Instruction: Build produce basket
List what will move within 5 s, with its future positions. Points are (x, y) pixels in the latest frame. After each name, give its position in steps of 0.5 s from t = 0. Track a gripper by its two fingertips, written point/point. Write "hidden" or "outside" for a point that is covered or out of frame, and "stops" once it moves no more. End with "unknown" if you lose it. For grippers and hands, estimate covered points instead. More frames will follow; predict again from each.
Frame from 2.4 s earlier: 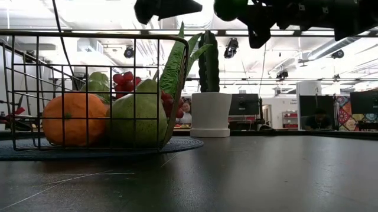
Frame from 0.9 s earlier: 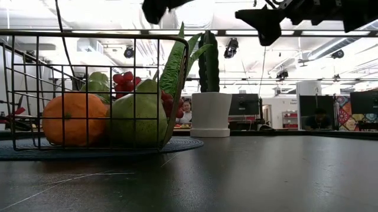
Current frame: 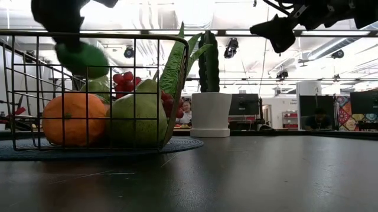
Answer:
dark green avocado: (82, 59) (71, 75) (61, 88) stops
left gripper: (77, 52)/(83, 46) (70, 60)/(77, 54) (73, 62)/(81, 56) (112, 40)/(117, 34) (151, 17)/(154, 13) (171, 13)/(173, 9) (165, 27)/(165, 16) (164, 28)/(162, 16) (158, 25)/(158, 14) (152, 9)/(152, 0) outside

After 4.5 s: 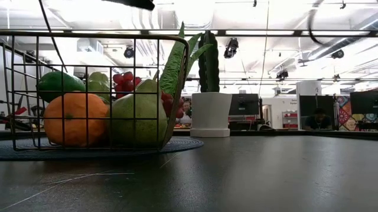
left gripper: (152, 9)/(152, 0) outside outside outside outside outside outside (81, 14)/(77, 10) (83, 15)/(78, 11) stops
right gripper: outside outside outside outside (148, 20)/(140, 5) (204, 12)/(203, 2) (245, 13)/(250, 6) (264, 28)/(272, 21) (276, 29)/(285, 19) (284, 19)/(292, 5) (284, 19)/(292, 5)

